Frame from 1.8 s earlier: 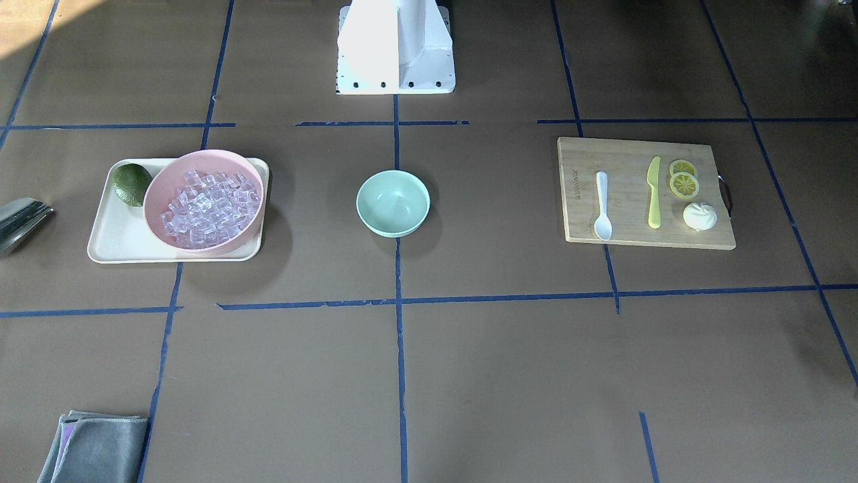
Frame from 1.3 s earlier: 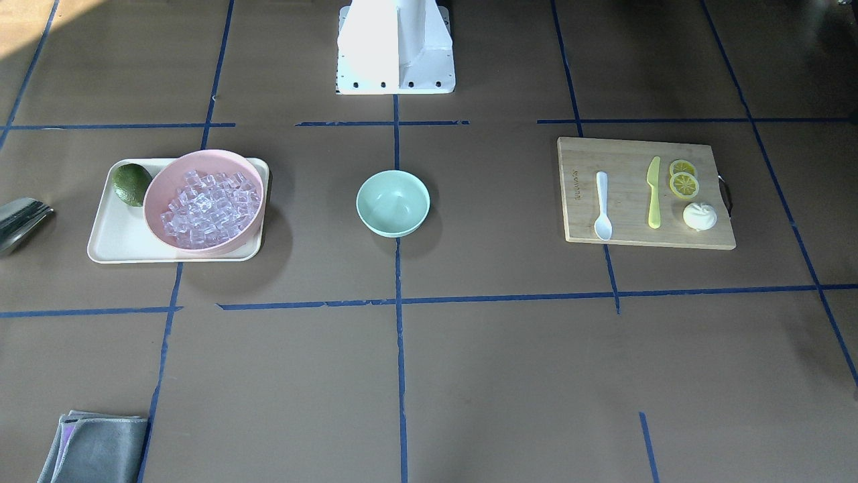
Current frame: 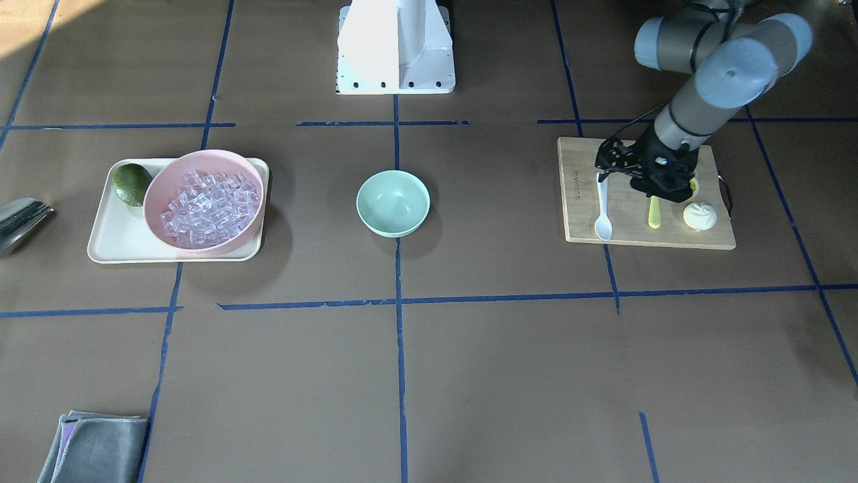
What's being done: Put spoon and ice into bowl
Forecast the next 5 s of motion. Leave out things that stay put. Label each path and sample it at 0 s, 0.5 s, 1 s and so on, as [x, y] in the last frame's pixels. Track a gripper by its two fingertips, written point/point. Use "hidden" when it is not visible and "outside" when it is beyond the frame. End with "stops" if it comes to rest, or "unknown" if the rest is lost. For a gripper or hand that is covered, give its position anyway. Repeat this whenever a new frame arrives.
white plastic spoon: [602, 207] [602, 207] [602, 207] [604, 208] [595, 205] [585, 201] [539, 195] [480, 188] [420, 181] [397, 182] [394, 188]
robot's left gripper: [646, 194]/[602, 181] [634, 209]/[591, 198] [624, 212]/[585, 202] [612, 211]/[587, 204] [605, 208]/[595, 206] [598, 206]/[591, 204] [527, 195]/[519, 194] [441, 176]/[433, 176] [402, 179]/[394, 179] [409, 177]/[381, 175] [439, 182]/[391, 178]
robot's right gripper: outside outside outside outside outside outside outside outside outside outside [20, 177]/outside

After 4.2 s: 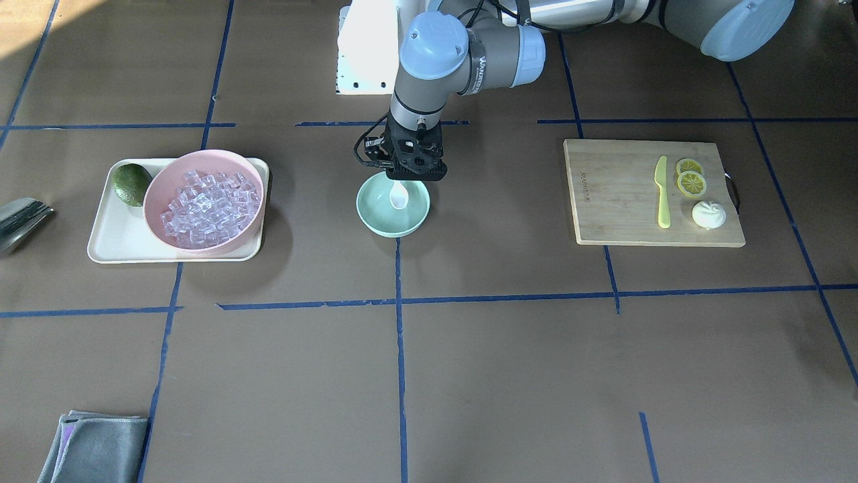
clear ice cube: [221, 203] [221, 203] [221, 203] [221, 203] [221, 203] [221, 203] [227, 197] [240, 184] [252, 171] [334, 169] [378, 178]
robot's left gripper: [400, 178]/[391, 178] [417, 177]/[375, 173] [469, 183]/[422, 180] [535, 187]/[487, 183] [547, 185]/[499, 181] [548, 185]/[500, 181] [548, 185]/[500, 181] [550, 183]/[502, 180] [582, 175]/[533, 169] [638, 173]/[588, 166] [641, 173]/[592, 166]
robot's right gripper: outside outside [81, 182]/[27, 192] [204, 194]/[155, 186] [217, 205]/[179, 185] [226, 206]/[190, 186] [225, 208]/[192, 190] [215, 203]/[204, 197] [261, 177]/[249, 173] [364, 164]/[351, 161] [401, 176]/[387, 174]

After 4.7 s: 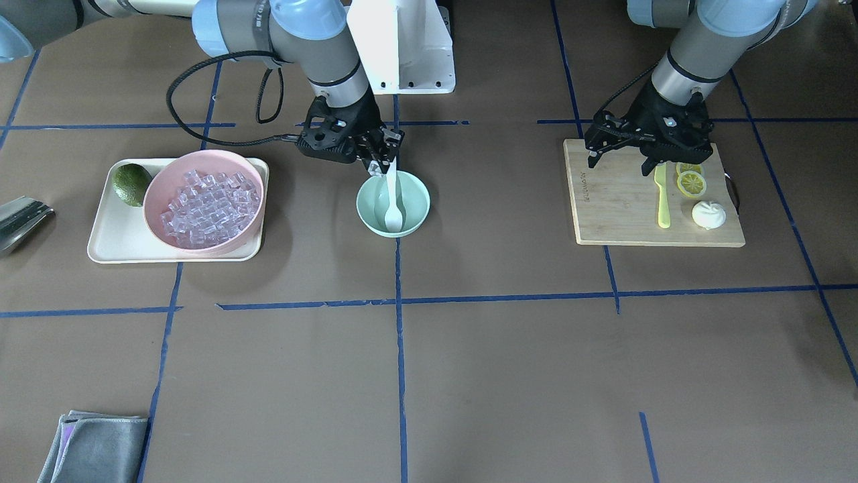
clear ice cube: [374, 168] [381, 186] [387, 205] [394, 223] stops
robot's left gripper: [641, 173]/[592, 166] [641, 173]/[592, 166] [644, 173]/[594, 166] [668, 174]/[618, 168] [788, 170]/[731, 161] outside/[848, 146] outside outside outside stops
robot's right gripper: [388, 171]/[375, 168] [407, 179]/[385, 175] [379, 185]/[338, 177] [210, 181]/[163, 176] [27, 174]/outside outside outside outside outside outside outside

